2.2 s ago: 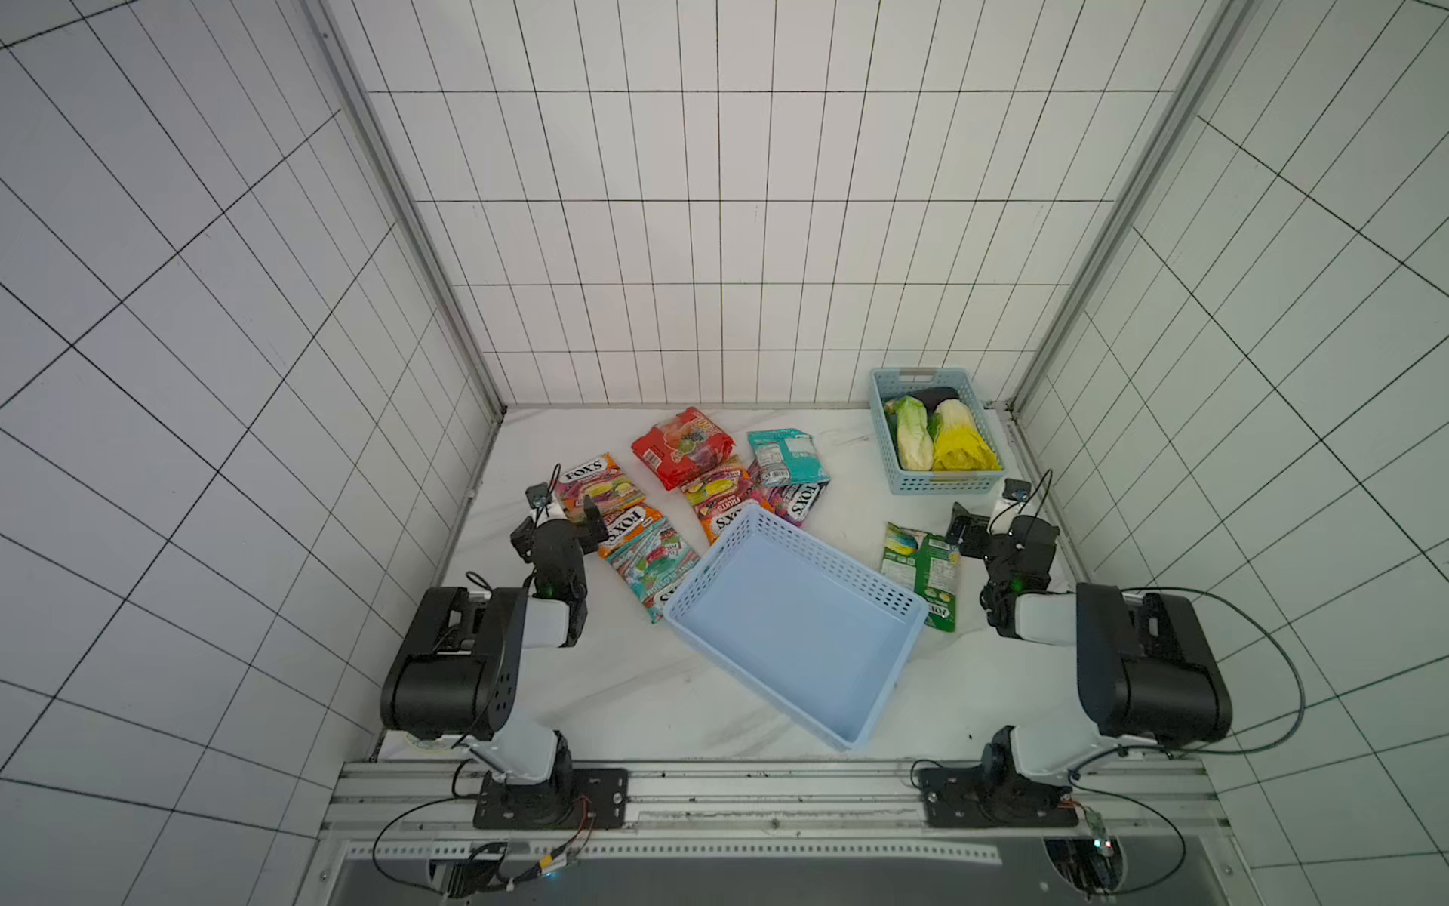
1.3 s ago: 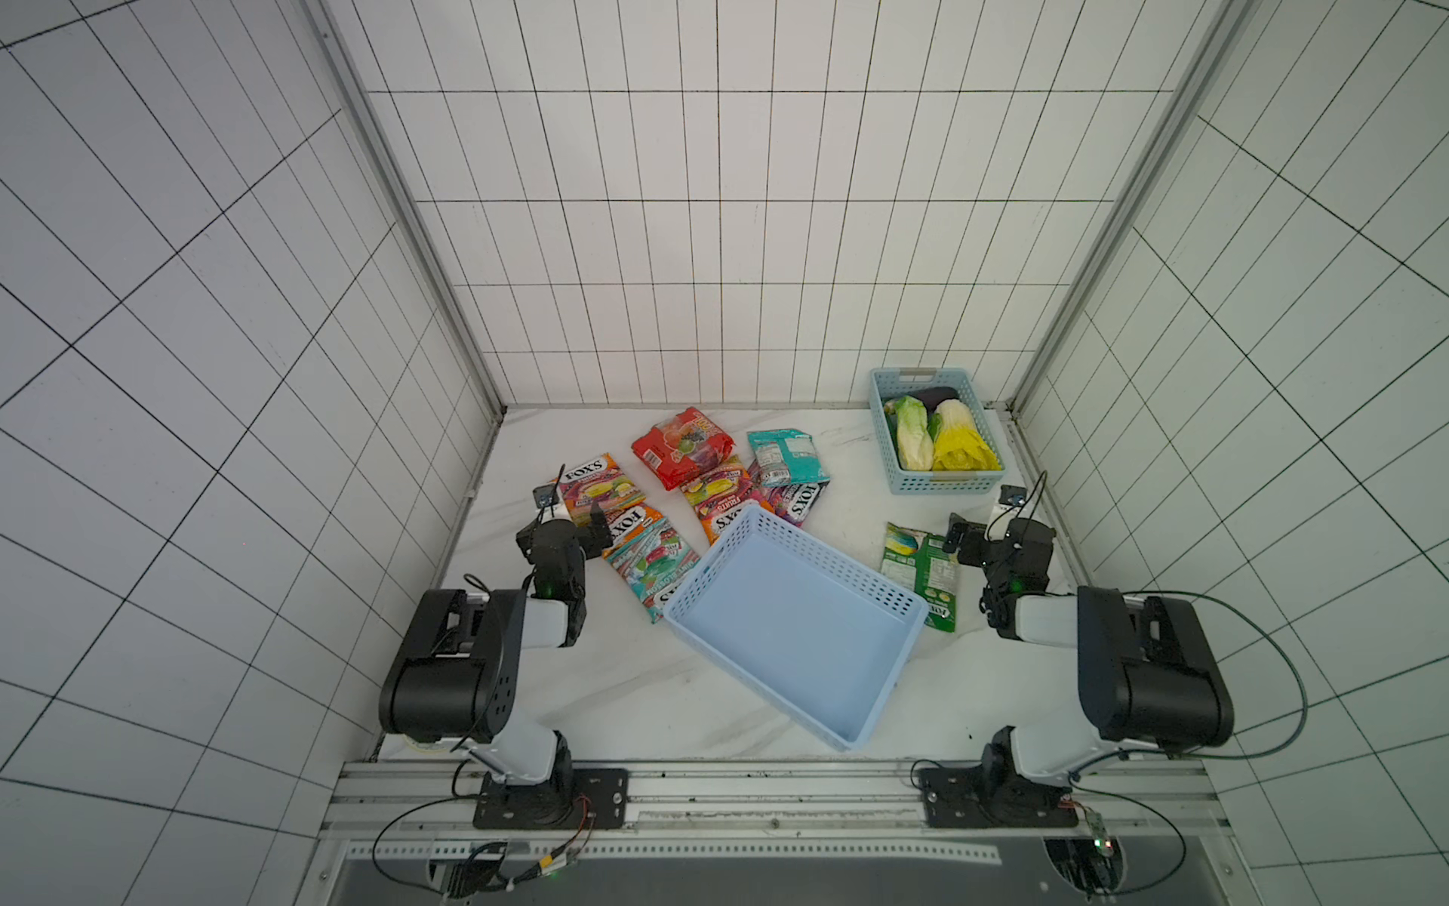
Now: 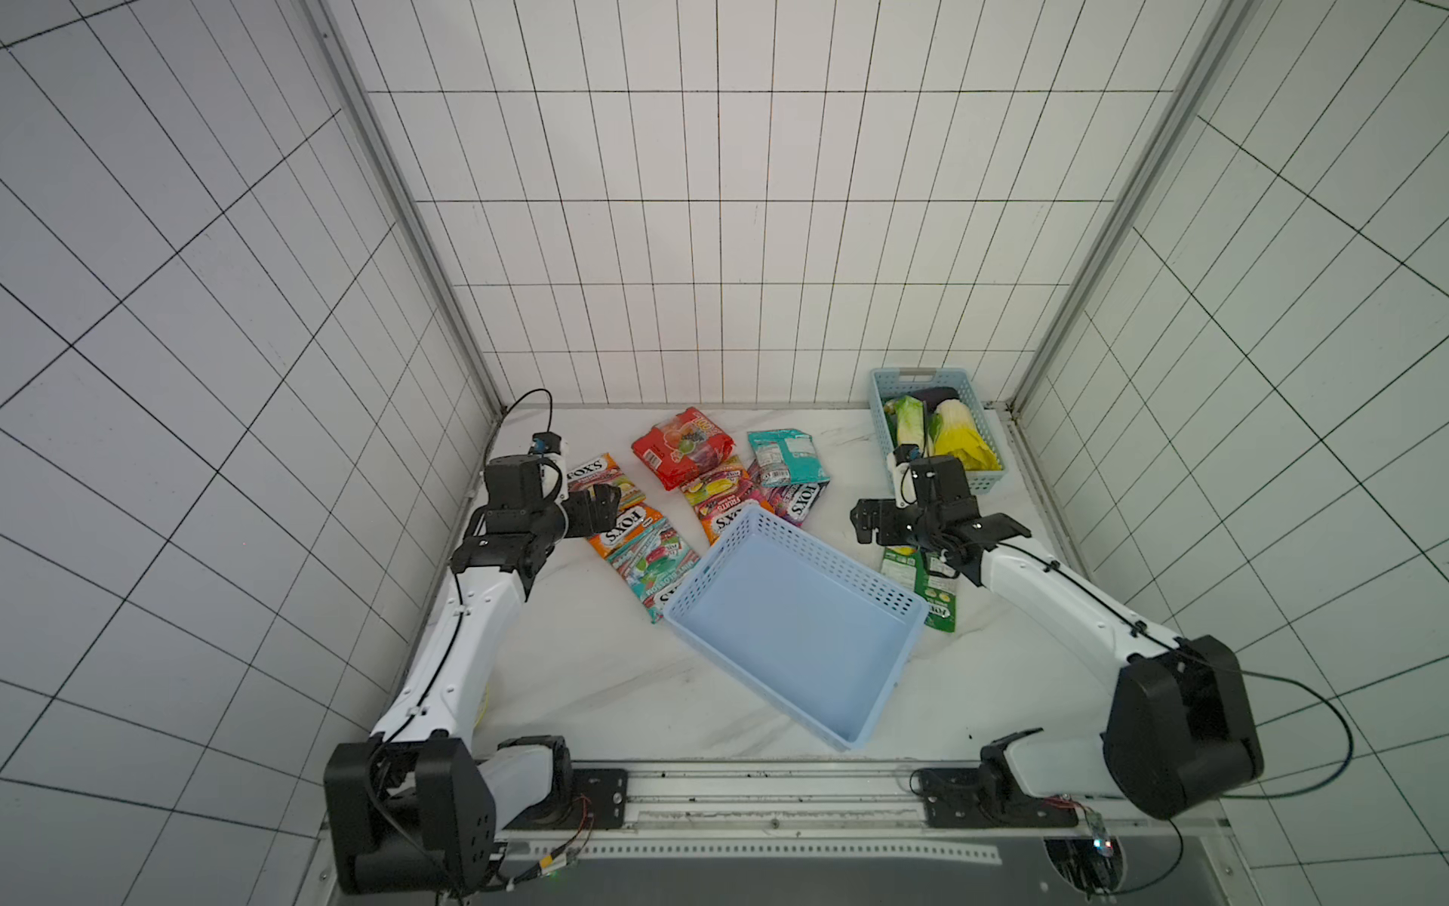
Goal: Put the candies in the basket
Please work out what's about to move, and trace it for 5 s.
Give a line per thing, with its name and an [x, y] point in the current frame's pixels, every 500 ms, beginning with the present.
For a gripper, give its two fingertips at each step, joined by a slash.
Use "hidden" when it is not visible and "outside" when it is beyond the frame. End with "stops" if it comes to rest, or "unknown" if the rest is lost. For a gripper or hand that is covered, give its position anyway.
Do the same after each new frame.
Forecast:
large light blue basket: [795, 623] [795, 624] [795, 626] [795, 627] [806, 602] [849, 573] [869, 569] [867, 576] [866, 584] [834, 539] [776, 475]
teal candy bag: [659, 569] [659, 569] [659, 569] [659, 569] [650, 545] [656, 546] [655, 547] [645, 552] [636, 556] stops
red candy bag: [681, 446] [681, 446] [681, 446] [681, 446] [681, 446] [681, 445] [674, 440] [657, 430] [639, 421] stops
orange candy bag: [600, 489] [600, 489] [600, 489] [600, 489] [590, 479] [583, 475] [576, 471] stops
orange candy bag: [641, 539] [641, 539] [641, 539] [641, 539] [617, 510] [603, 505] [590, 501] [587, 502] stops
orange candy bag: [727, 501] [727, 501] [727, 501] [727, 501] [727, 501] [729, 503] [722, 499] [694, 496] [666, 493] [653, 490] [649, 492]
robot's left gripper: [561, 499]/[615, 494] [563, 499]/[617, 494] [562, 499]/[616, 494] [565, 499]/[618, 494] [571, 498]/[623, 495] [630, 511]/[678, 514] [701, 498]/[746, 513] [710, 498]/[747, 511] [638, 494]/[675, 497] [605, 490]/[657, 489] [550, 488]/[606, 478]
robot's right gripper: [852, 515]/[903, 514] [808, 540]/[848, 528] [791, 545]/[829, 530] [809, 555]/[825, 548] [841, 543]/[845, 542] [924, 533]/[929, 533] [949, 540]/[954, 541] [952, 548]/[957, 548] [947, 551]/[952, 551] [899, 518]/[903, 519] [837, 452]/[840, 453]

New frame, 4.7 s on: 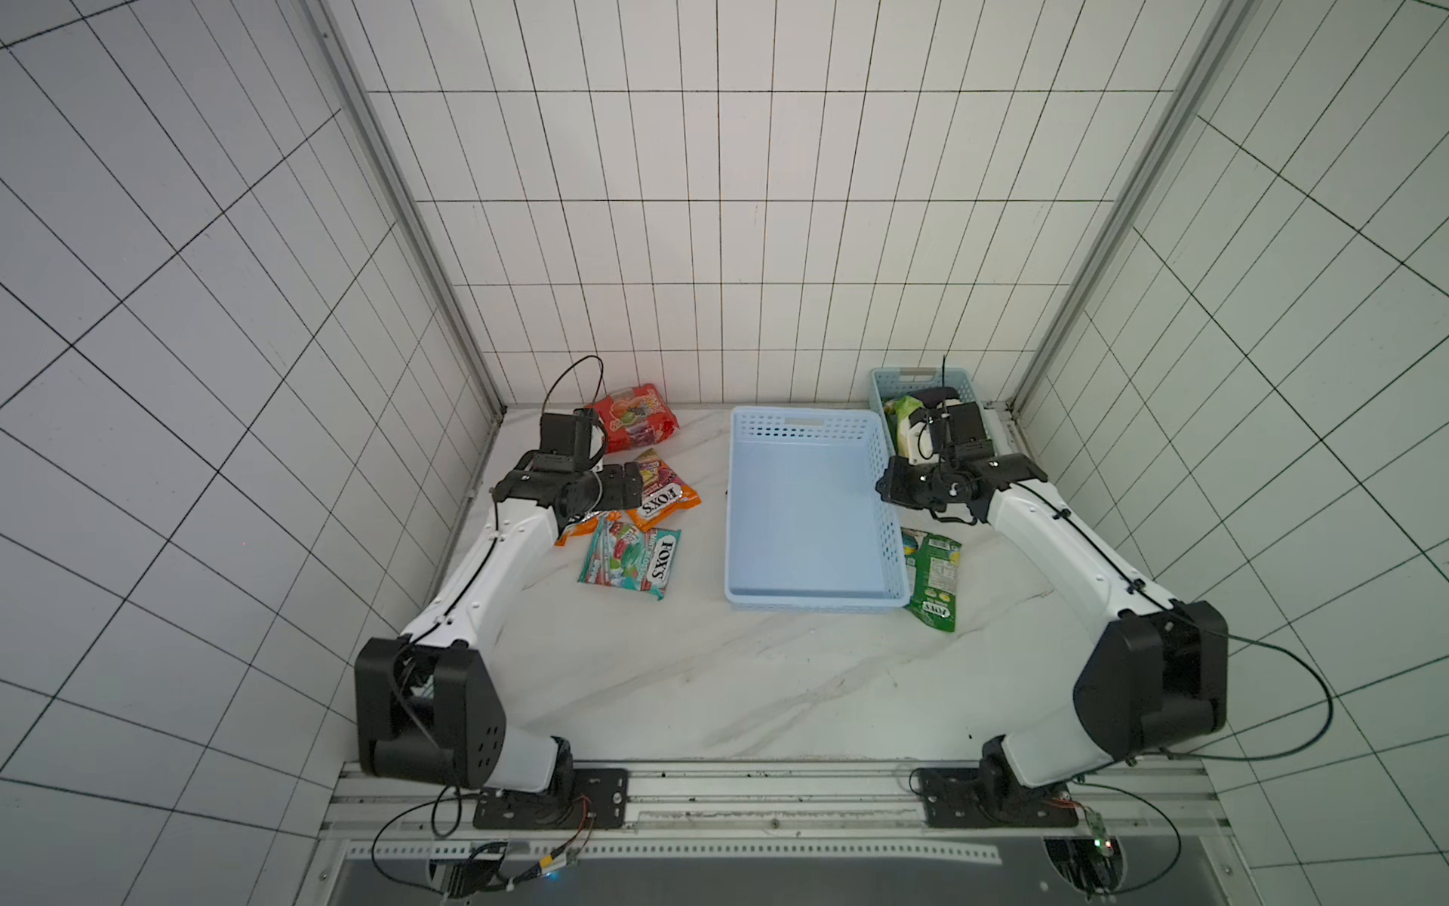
large light blue basket: [813, 507] [752, 453] [758, 461] [765, 468] [774, 492] [784, 527] [757, 538] [751, 548] stops
robot's left gripper: [581, 488]/[636, 484] [548, 487]/[604, 475] [540, 486]/[596, 473] [541, 485]/[596, 473] [540, 483]/[596, 470] [540, 483]/[596, 470] [536, 483]/[593, 470] [536, 491]/[593, 479] [557, 540]/[610, 530] [569, 559]/[617, 548] [575, 567]/[617, 554]
robot's right gripper: [876, 486]/[879, 487] [808, 440]/[811, 442] [751, 428]/[754, 429] [800, 459]/[803, 461] [829, 480]/[832, 482] [837, 498]/[841, 499] [817, 515]/[821, 515] [811, 522]/[815, 523] [825, 512]/[856, 515] [873, 512]/[921, 515] [903, 535]/[959, 533]

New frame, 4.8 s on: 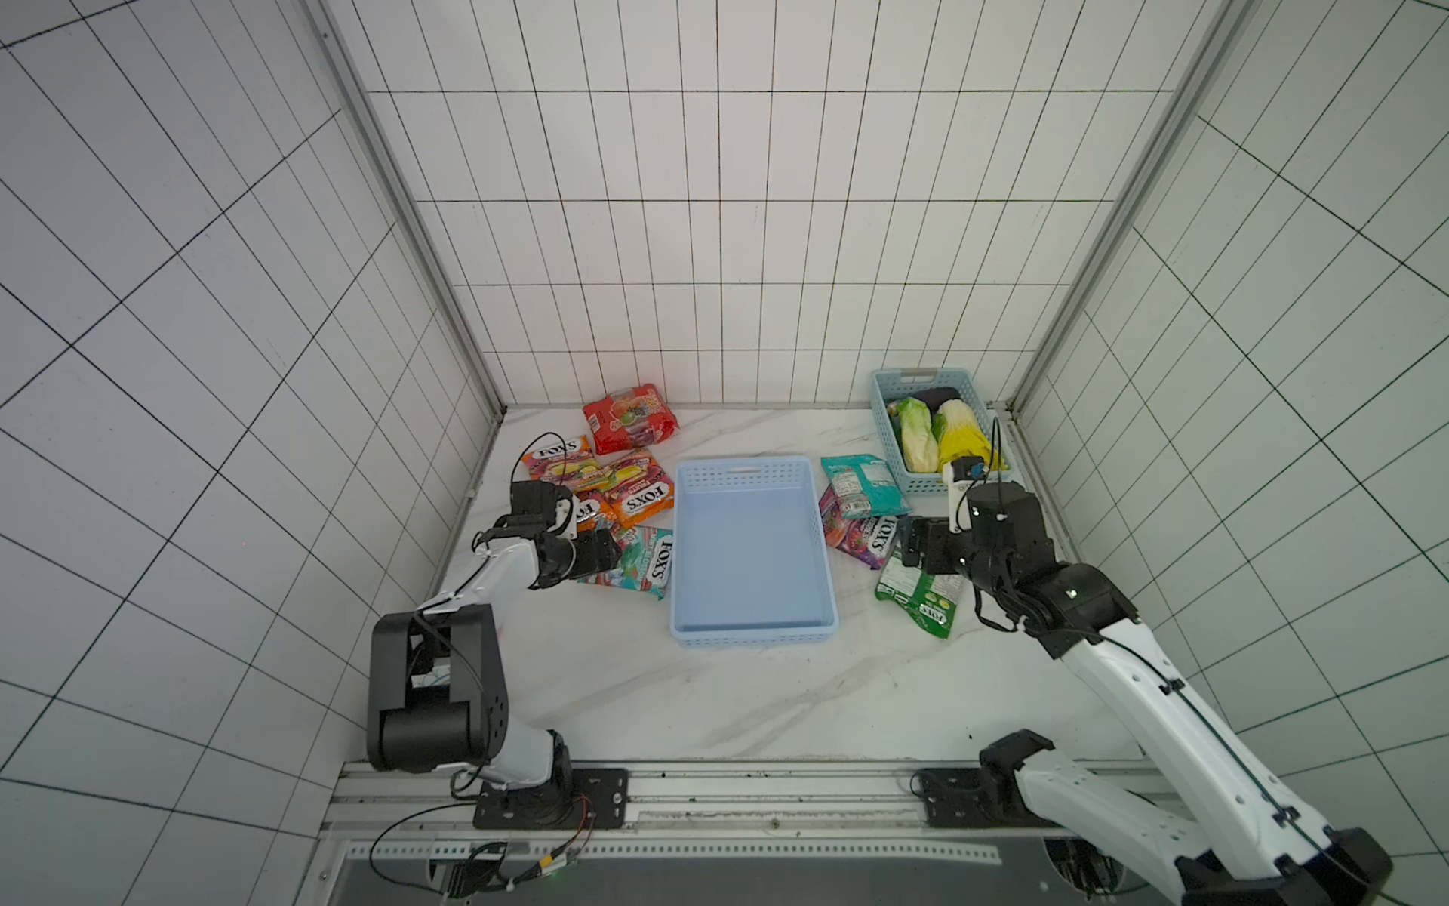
teal candy bag: [629, 557] [632, 556] [629, 550] [616, 537] [623, 570] [625, 575] [625, 575] [621, 568] [652, 557] [692, 546] [726, 541]
robot's left gripper: [573, 568]/[617, 555] [584, 565]/[616, 554] [601, 553]/[603, 553] [600, 515]/[602, 515] [629, 493]/[633, 492] [565, 535]/[600, 526] [570, 571]/[598, 562] [585, 562]/[587, 562] [594, 499]/[595, 499] [658, 478]/[659, 477] [711, 521]/[712, 520]

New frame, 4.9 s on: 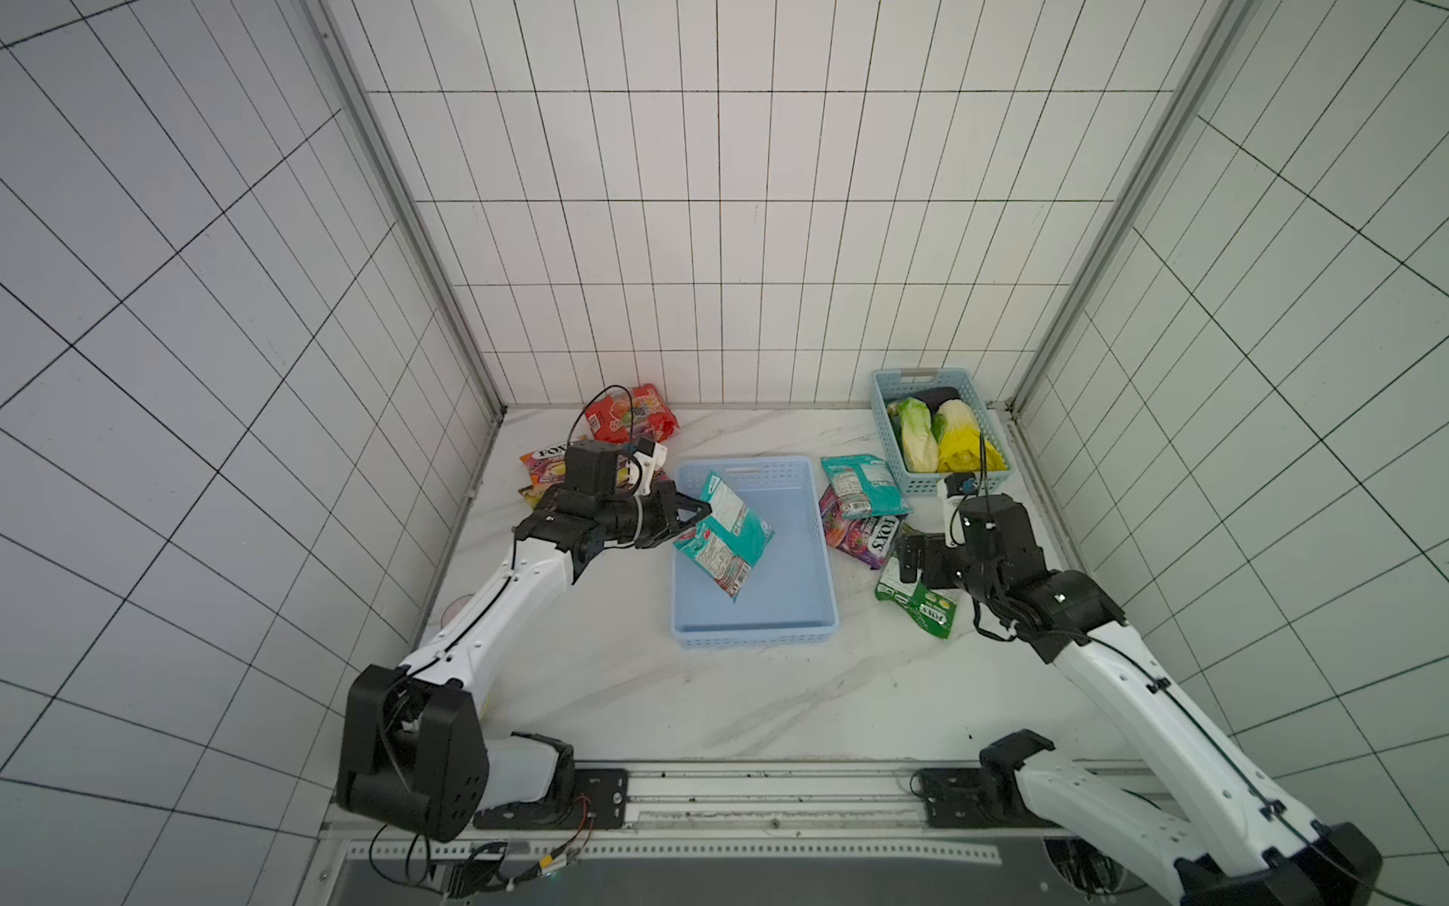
teal candy bag: [724, 537] [732, 557] [740, 576] [743, 584] [744, 584] [747, 588] [747, 594] [741, 596] stops
robot's left gripper: [706, 511]/[707, 510] [720, 557]/[729, 551] [681, 531]/[706, 521] [615, 503]/[650, 493] [589, 490]/[633, 482] [585, 490]/[629, 481] [578, 489]/[622, 479] stops
robot's right gripper: [898, 544]/[958, 542] [850, 555]/[899, 547] [783, 528]/[819, 521] [739, 538]/[773, 533] [739, 562]/[768, 553] [757, 555]/[758, 554] [735, 566]/[735, 565] [723, 573]/[723, 572] [711, 563]/[724, 548] [766, 512]/[805, 496] [833, 490]/[878, 499]

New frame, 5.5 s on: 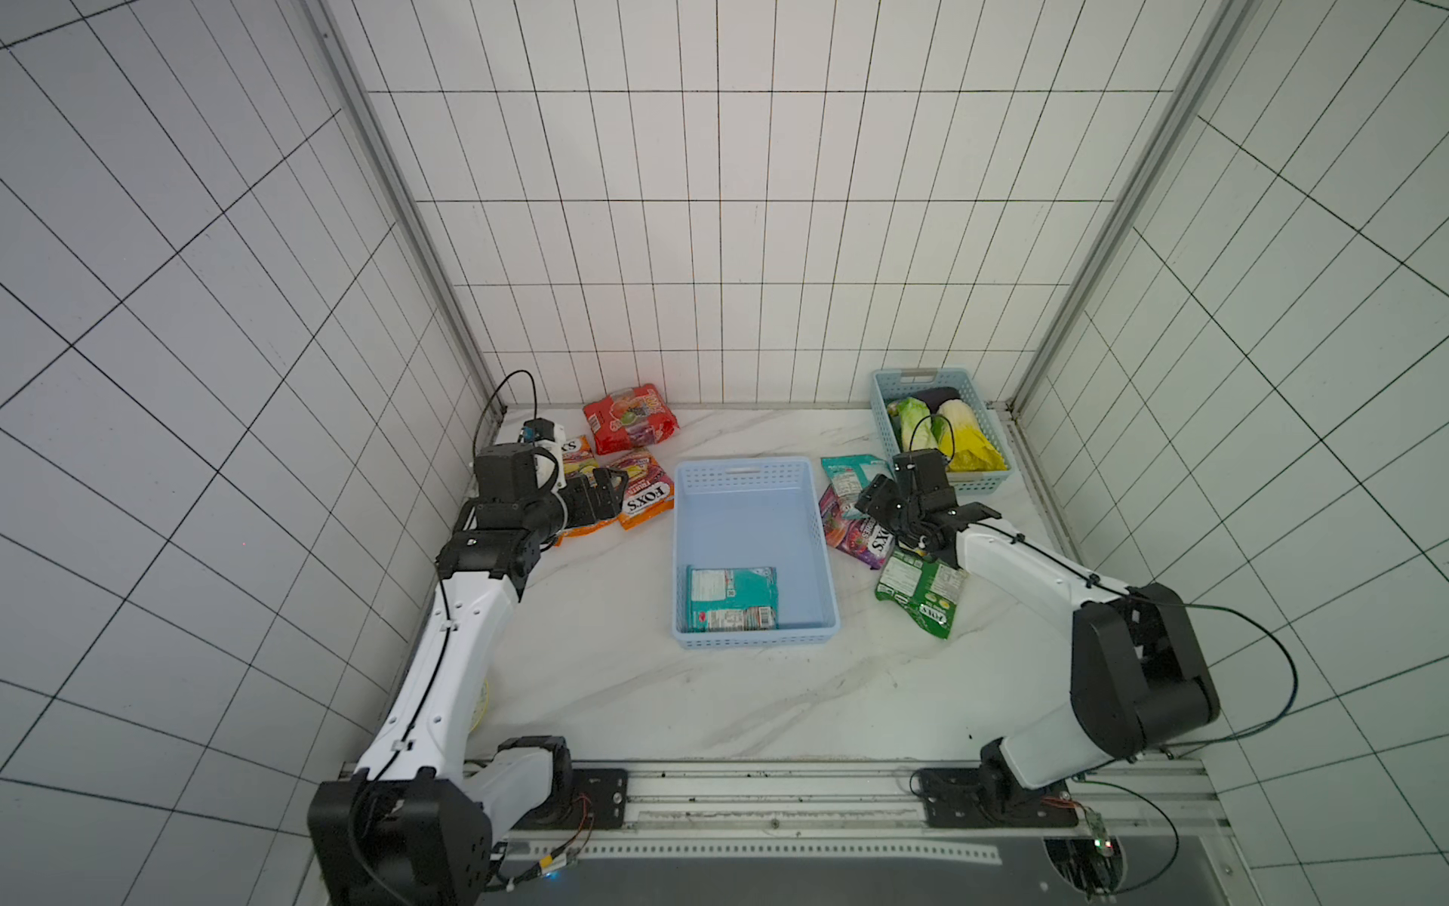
teal candy bag: [863, 485] [862, 483] [860, 477] [858, 474] [856, 469] [838, 463] [784, 466] [739, 479] [720, 506] [711, 526] [714, 530]
robot's right gripper: [862, 493]/[894, 517] [871, 501]/[889, 524] [874, 499]/[878, 505] [881, 483]/[883, 485] [880, 472]/[882, 473] [843, 452]/[844, 453] [784, 457]/[785, 458] [757, 475]/[759, 475] [732, 489]/[734, 489] [739, 507]/[742, 507] [737, 509]/[753, 508]

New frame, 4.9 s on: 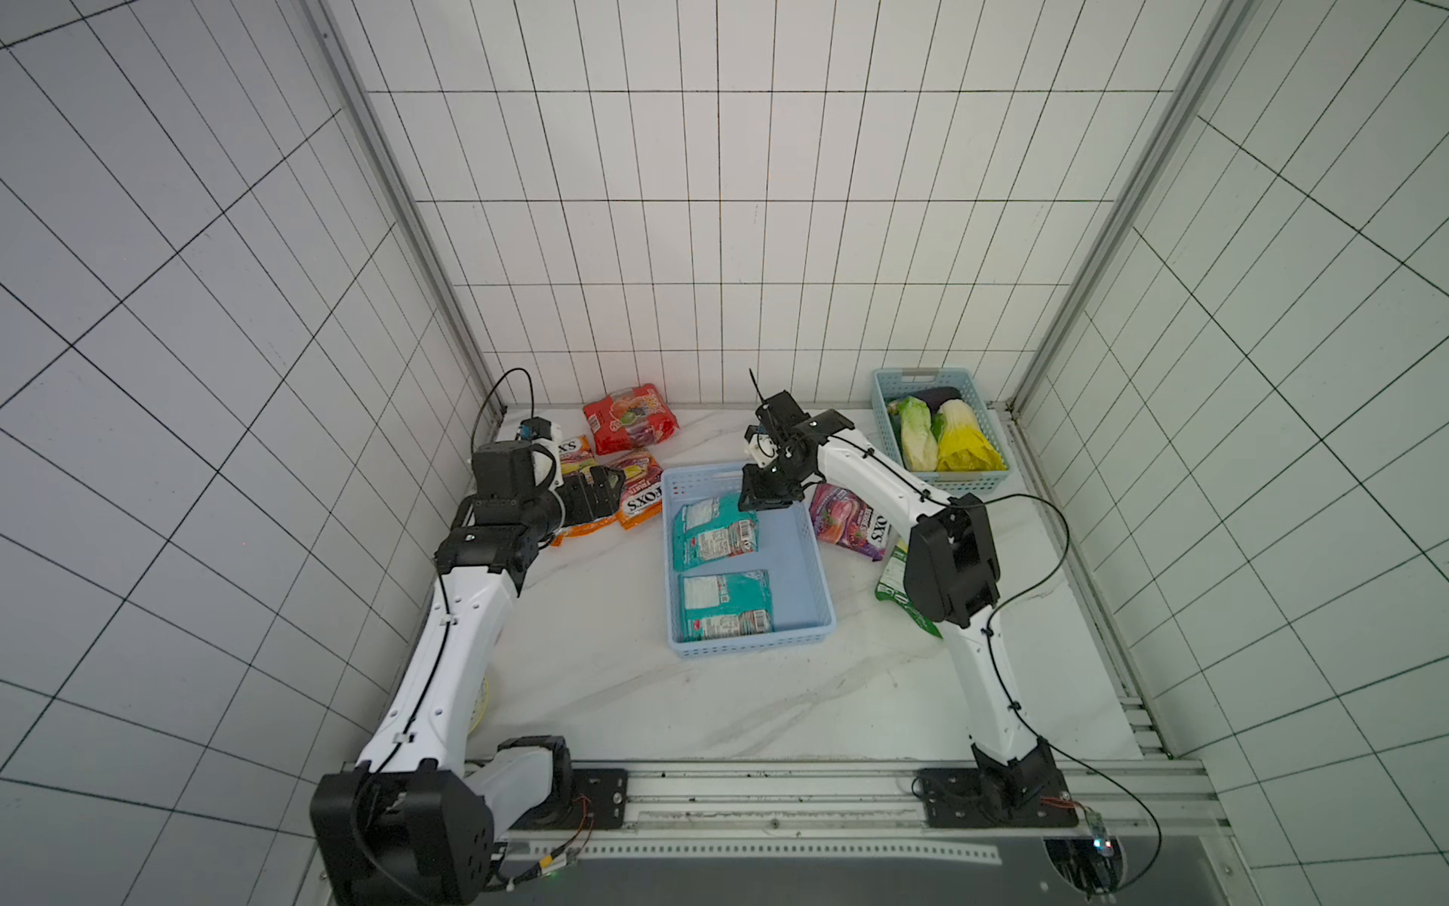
robot's left gripper: [566, 489]/[618, 477] [566, 489]/[618, 477] [559, 491]/[611, 475] [552, 493]/[604, 475] [537, 503]/[587, 480] [508, 490]/[553, 461] [508, 464]/[546, 437] [520, 483]/[553, 457] [532, 478]/[552, 462] [544, 468]/[546, 467] [552, 429]/[553, 429]
robot's right gripper: [738, 508]/[752, 507] [729, 509]/[755, 510] [742, 498]/[779, 495] [778, 495]/[832, 488] [834, 514]/[892, 503] [879, 523]/[942, 511] [900, 520]/[966, 507] [926, 546]/[996, 535] [939, 537]/[1011, 529] stops

